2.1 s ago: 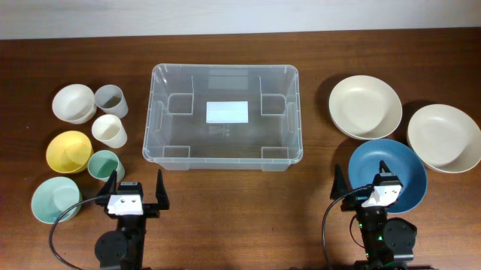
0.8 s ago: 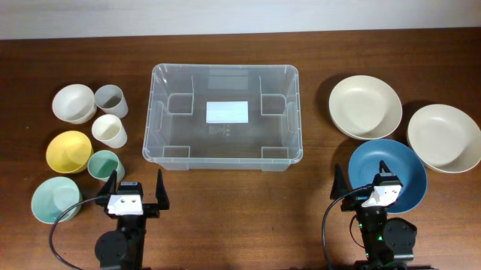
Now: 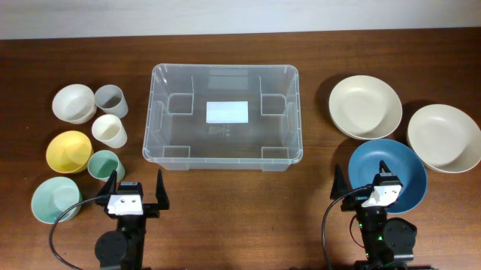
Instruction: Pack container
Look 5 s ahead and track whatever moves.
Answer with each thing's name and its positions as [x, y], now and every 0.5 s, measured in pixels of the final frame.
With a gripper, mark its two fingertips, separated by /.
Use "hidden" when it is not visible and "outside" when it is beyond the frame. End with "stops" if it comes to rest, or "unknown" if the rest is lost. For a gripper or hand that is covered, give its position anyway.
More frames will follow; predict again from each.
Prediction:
blue plate: [387, 175] [387, 175] [387, 175] [387, 175] [387, 175] [387, 175] [387, 175] [386, 174] [385, 173] [381, 170] [378, 159]
cream plate: [365, 107] [365, 107] [365, 107] [365, 107] [365, 107] [365, 107] [365, 107] [365, 106] [365, 104] [364, 101] [362, 96]
robot's right gripper: [338, 165]/[377, 163] [334, 165]/[370, 162] [385, 179]/[425, 197] [389, 188]/[420, 212] [371, 171]/[400, 201] [393, 192]/[407, 230] [401, 186]/[414, 224] [390, 189]/[405, 224] [389, 190]/[399, 214] [393, 199]/[393, 200] [384, 202]/[384, 202]

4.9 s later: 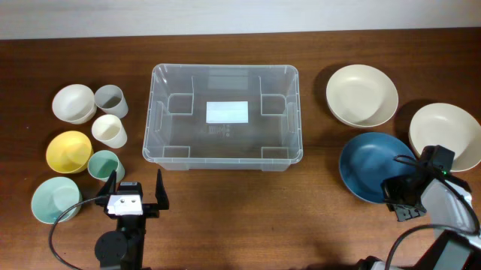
blue plate: [377, 167] [382, 137] [371, 76] [266, 82] [212, 100] [204, 117] [202, 123] stops
robot's right gripper: [388, 203]/[388, 203] [403, 172]/[403, 172] [388, 108]/[388, 108] [272, 102]/[272, 102] [244, 113]/[244, 113] [238, 124]/[238, 124] [234, 128]/[236, 129] [223, 127]/[239, 135] [245, 93]/[275, 101] [426, 83]/[453, 120] [444, 148]/[457, 184]

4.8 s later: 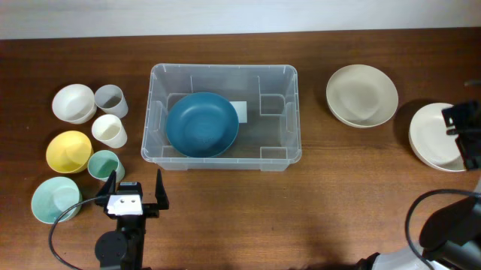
cream plate: [446, 137] [446, 137] [446, 137] [450, 141] [454, 146] [470, 105] [395, 64] [266, 75] [209, 99] [198, 114] [198, 119]
robot's right gripper: [449, 130]/[466, 167] [438, 153]/[449, 188] [437, 150]/[449, 184] [435, 162]/[440, 176] [449, 175]/[449, 175] outside [441, 83]/[441, 83] [286, 84]/[286, 84] [237, 110]/[237, 110] [231, 116]/[231, 116] [231, 119]/[231, 119]

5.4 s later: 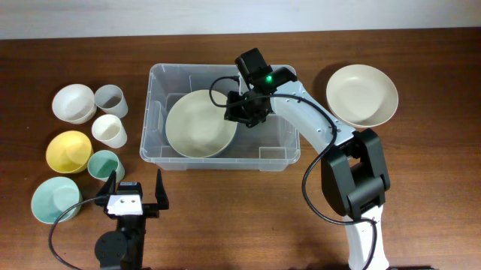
cream plate: [362, 96] [362, 96] [362, 96] [362, 96] [362, 96] [362, 96] [362, 96] [358, 96] [348, 93] [385, 51] [287, 44]
robot's right gripper: [226, 118]/[235, 120] [225, 117]/[237, 119] [238, 100]/[251, 102] [362, 49]/[391, 67] [378, 96]/[405, 117] [362, 113]/[388, 132] [357, 111]/[381, 131] [359, 119]/[373, 131] [365, 121]/[365, 121] [414, 72]/[414, 72] [322, 52]/[322, 52]

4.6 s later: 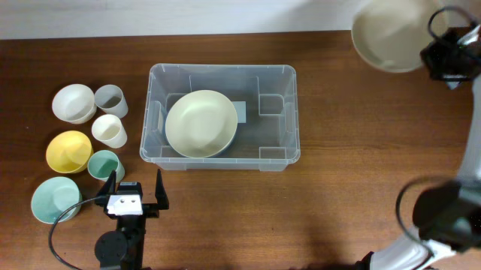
cream plate: [400, 30] [259, 48] [202, 100] [198, 116] [198, 122] stops
robot's right gripper: [422, 54]/[422, 54] [298, 60]/[298, 60] [239, 102]/[239, 102] [231, 117]/[231, 117] [219, 119]/[240, 120] [221, 91]/[251, 91] [379, 23]/[420, 43] [397, 85]/[432, 106] [397, 104]/[430, 125] [401, 101]/[434, 123] [401, 101]/[434, 123]

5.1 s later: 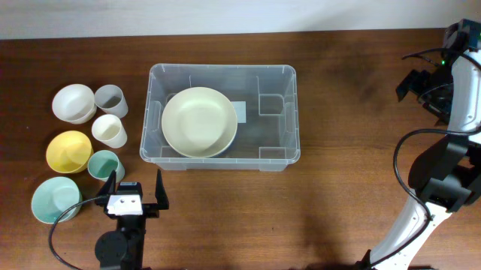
mint green bowl: [56, 200] [56, 200] [56, 200] [56, 200] [56, 200] [56, 200] [56, 200] [56, 200] [56, 200] [60, 198] [41, 178]
robot's left gripper: [116, 171]/[158, 171] [104, 164]/[150, 162] [66, 138]/[123, 134] [53, 118]/[103, 107] [4, 201]/[28, 156] [37, 221]/[41, 179] [59, 230]/[64, 192] [68, 237]/[73, 200] [67, 229]/[70, 204] [71, 224]/[72, 212] [48, 207]/[48, 207]

